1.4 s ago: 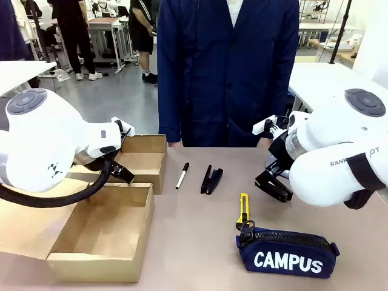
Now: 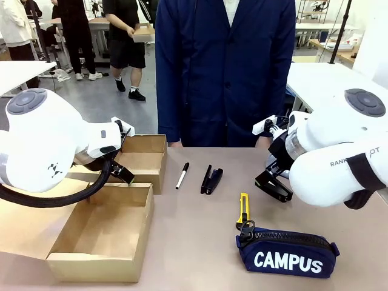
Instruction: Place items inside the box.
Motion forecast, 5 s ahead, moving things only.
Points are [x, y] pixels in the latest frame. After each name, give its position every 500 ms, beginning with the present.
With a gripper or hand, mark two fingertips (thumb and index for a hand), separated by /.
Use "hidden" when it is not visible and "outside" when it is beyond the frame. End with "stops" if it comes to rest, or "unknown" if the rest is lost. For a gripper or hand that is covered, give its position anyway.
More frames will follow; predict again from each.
black stapler: [274, 187] [274, 187] [274, 187] [274, 187] [274, 187] [274, 187] [274, 187] [253, 157] [232, 127] [162, 131] [131, 159]
hand on the left: [181, 153]/[176, 161] [181, 153]/[177, 161] [182, 153]/[177, 161] [182, 153]/[177, 161] [181, 153]/[176, 161] [181, 153]/[176, 161] [181, 153]/[176, 161] [197, 133]/[195, 146] [213, 114]/[213, 130] [169, 129]/[154, 133] [137, 161]/[123, 161]
hand on the right: [256, 149]/[261, 158] [256, 149]/[261, 158] [256, 149]/[261, 158] [256, 149]/[261, 158] [256, 149]/[260, 158] [258, 148]/[263, 158] [272, 151]/[278, 164] [248, 137]/[258, 152] [224, 123]/[238, 139] [228, 124]/[227, 135] [255, 147]/[260, 153]
robot's left gripper: [131, 182]/[111, 169] [139, 170]/[118, 160] [36, 123]/[27, 122] outside outside outside stops
robot's right gripper: [277, 167]/[257, 181] [283, 161]/[261, 172] [375, 144]/[357, 131] outside outside outside outside outside outside outside [340, 166]/[315, 165]

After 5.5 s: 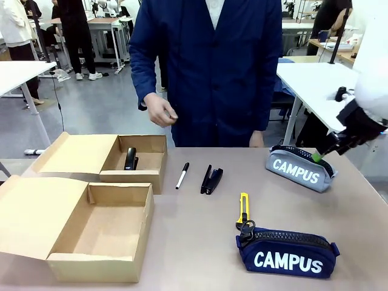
white pen with black cap: [182, 176] [182, 176] [182, 176] [182, 176] [182, 176] [182, 176] [182, 176] [178, 141] [137, 140] [122, 157] [123, 164]
grey CAMPUS pencil case: [301, 169] [301, 169] [300, 168] [299, 168] [298, 168] [301, 167] [332, 159] [349, 161] [332, 164] [246, 172] [153, 195]
hand on the left: [177, 118]/[174, 122] outside outside outside [178, 149]/[173, 158] [201, 142]/[198, 151] [178, 179]/[183, 184] [176, 138]/[177, 144] [142, 140]/[134, 142] [136, 153]/[123, 161] [141, 148]/[127, 157]
robot's right gripper: [337, 153]/[313, 157] [316, 153]/[297, 157] [315, 166]/[297, 170] [305, 171]/[303, 171] [308, 169]/[302, 171] [309, 170]/[307, 170] [338, 165]/[337, 165] [356, 164]/[354, 163] [353, 170]/[351, 169] [257, 179]/[255, 177] [152, 202]/[150, 200]

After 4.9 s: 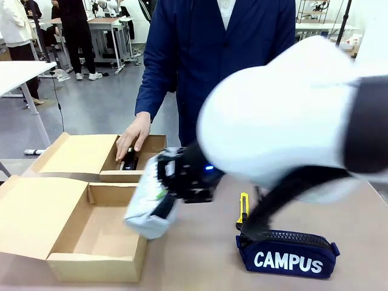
grey CAMPUS pencil case: [155, 194] [144, 197] [125, 205] [93, 220] [91, 223] [95, 225] [96, 224] [98, 222] stops
hand on the left: [137, 150]/[121, 159] [159, 139]/[149, 147] [172, 132]/[166, 139] outside outside outside outside outside outside [199, 123]/[195, 134] outside
hand on the right: outside outside outside outside outside outside outside [235, 193]/[249, 210] [238, 210]/[245, 218] outside outside
robot's right gripper: [167, 197]/[165, 195] [151, 202]/[148, 200] [130, 203]/[128, 201] [103, 218]/[100, 217] [99, 223]/[96, 222] [98, 230]/[96, 229] [103, 232]/[92, 228] [107, 235]/[85, 225] [113, 234]/[80, 220] [111, 233]/[79, 219] [117, 206]/[82, 189]

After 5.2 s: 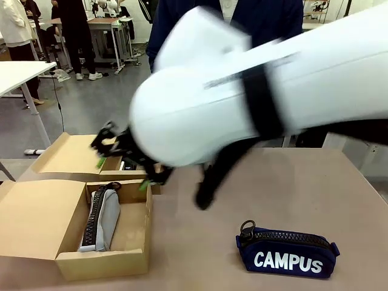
hand on the left: outside outside outside outside [191, 121]/[186, 126] [183, 136]/[178, 142] [175, 150]/[170, 159] outside outside outside [174, 149]/[169, 158]
hand on the right: outside outside outside outside [253, 150]/[258, 158] [252, 149]/[257, 158] [250, 149]/[255, 158] [249, 150]/[253, 158] [248, 149]/[252, 158] [251, 155]/[257, 167] [260, 180]/[267, 199]
robot's right gripper: [142, 187]/[104, 166] [202, 200]/[166, 169] [202, 200]/[166, 169] [202, 200]/[166, 169] [231, 205]/[201, 170] [287, 154]/[276, 118] outside outside outside outside outside

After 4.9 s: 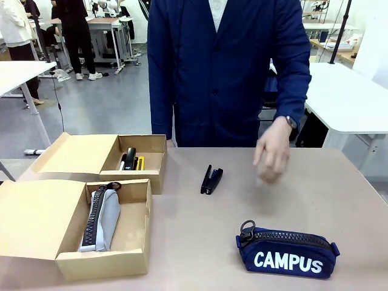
navy CAMPUS pencil case: [287, 253] [282, 242] [255, 185] [214, 129] [162, 143] [145, 152] [150, 156] [153, 159] stops
hand on the left: [174, 150]/[169, 158] [177, 145]/[172, 154] [193, 139]/[188, 144] [204, 126]/[197, 132] [163, 131]/[150, 130] [151, 136]/[136, 135] [160, 139]/[146, 147] [164, 133]/[151, 142] outside outside outside
hand on the right: [255, 164]/[263, 179] [273, 215]/[277, 244] [258, 160]/[259, 180] [222, 114]/[218, 124] outside outside outside outside outside outside outside
robot's right gripper: outside outside outside outside [299, 168]/[281, 136] [278, 173]/[258, 143] [249, 183]/[225, 159] [233, 187]/[210, 172] [221, 187]/[199, 174] [216, 188]/[202, 180] [216, 188]/[206, 182]

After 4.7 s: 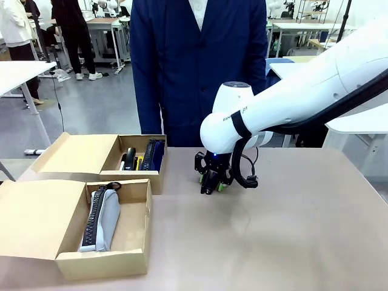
dark navy stapler: [212, 180] [213, 179] [215, 178] [228, 191] [241, 203] [246, 209] [238, 202] [234, 200] [222, 199] [196, 199] [154, 211]
cardboard box with hinged lid: [133, 164] [133, 164] [133, 164] [131, 160] [129, 157] [129, 157] [133, 160] stops
hand on the left: outside outside outside outside outside [122, 109]/[123, 117] [164, 129]/[155, 130] [166, 131]/[158, 136] [168, 136]/[161, 143] [170, 144]/[164, 151] [172, 149]/[166, 156]
hand on the right: outside outside [249, 149]/[255, 158] [213, 154]/[214, 163] [177, 158]/[174, 169] [154, 158]/[152, 170] [152, 152]/[157, 164] [155, 158]/[160, 168] [156, 162]/[161, 170] outside outside
robot's right gripper: [213, 188]/[207, 185] [216, 188]/[206, 182] [219, 185]/[208, 181] [252, 200]/[237, 196] [255, 220]/[237, 210] [255, 224]/[238, 215] [244, 215]/[227, 206] [238, 212]/[221, 204] [237, 209]/[221, 201] [232, 209]/[216, 200] [141, 223]/[124, 214]

